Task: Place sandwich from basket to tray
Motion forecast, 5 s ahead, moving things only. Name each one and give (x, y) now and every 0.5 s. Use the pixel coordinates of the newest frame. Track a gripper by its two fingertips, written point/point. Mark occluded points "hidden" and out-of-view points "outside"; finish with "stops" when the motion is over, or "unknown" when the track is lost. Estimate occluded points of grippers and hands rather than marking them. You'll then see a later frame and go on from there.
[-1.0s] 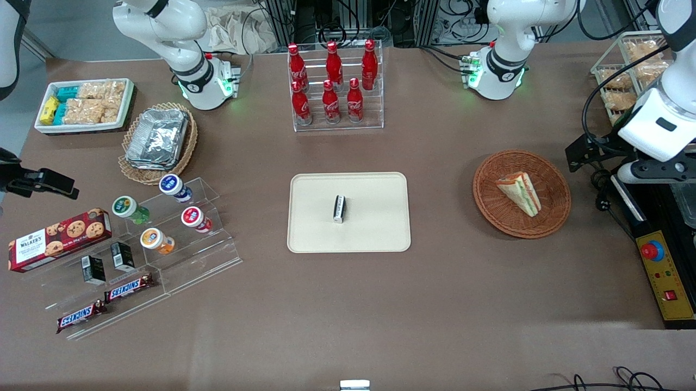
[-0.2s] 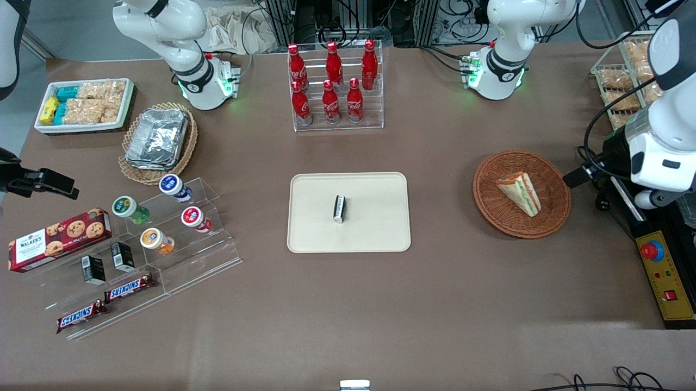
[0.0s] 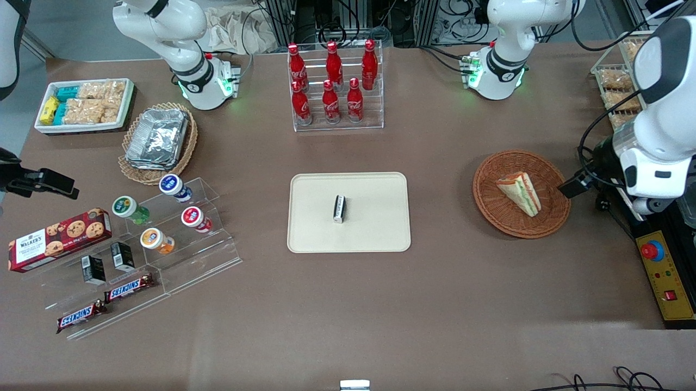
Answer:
wrapped triangular sandwich: (520, 192) (520, 192) (520, 192) (520, 192) (520, 192) (519, 195) (527, 194) (534, 186) (498, 193) (439, 208) (402, 214)
gripper: (563, 192)/(590, 167) (539, 192)/(561, 170) (525, 197)/(546, 178) (512, 198)/(533, 182) (509, 201)/(528, 186) (510, 201)/(521, 193) (520, 197)/(525, 194) (535, 182)/(542, 180) (474, 178)/(483, 178) (410, 205)/(418, 206) (394, 208)/(400, 208)

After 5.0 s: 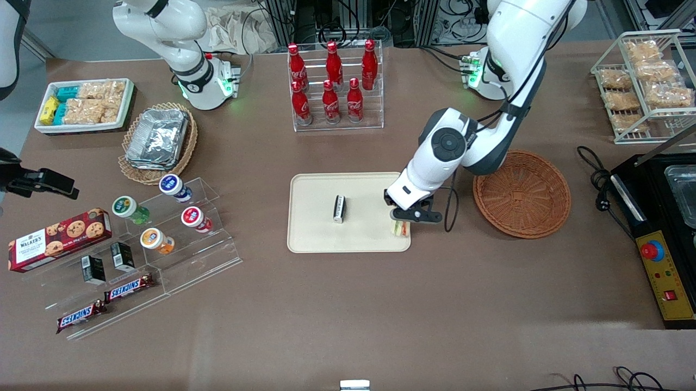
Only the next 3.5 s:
gripper: (395, 208)/(401, 209) (391, 214)/(397, 214) (387, 216)/(408, 217) (385, 216)/(414, 216) (417, 210)/(451, 208) (504, 200)/(545, 197) (566, 188)/(609, 183) (573, 177)/(618, 174)

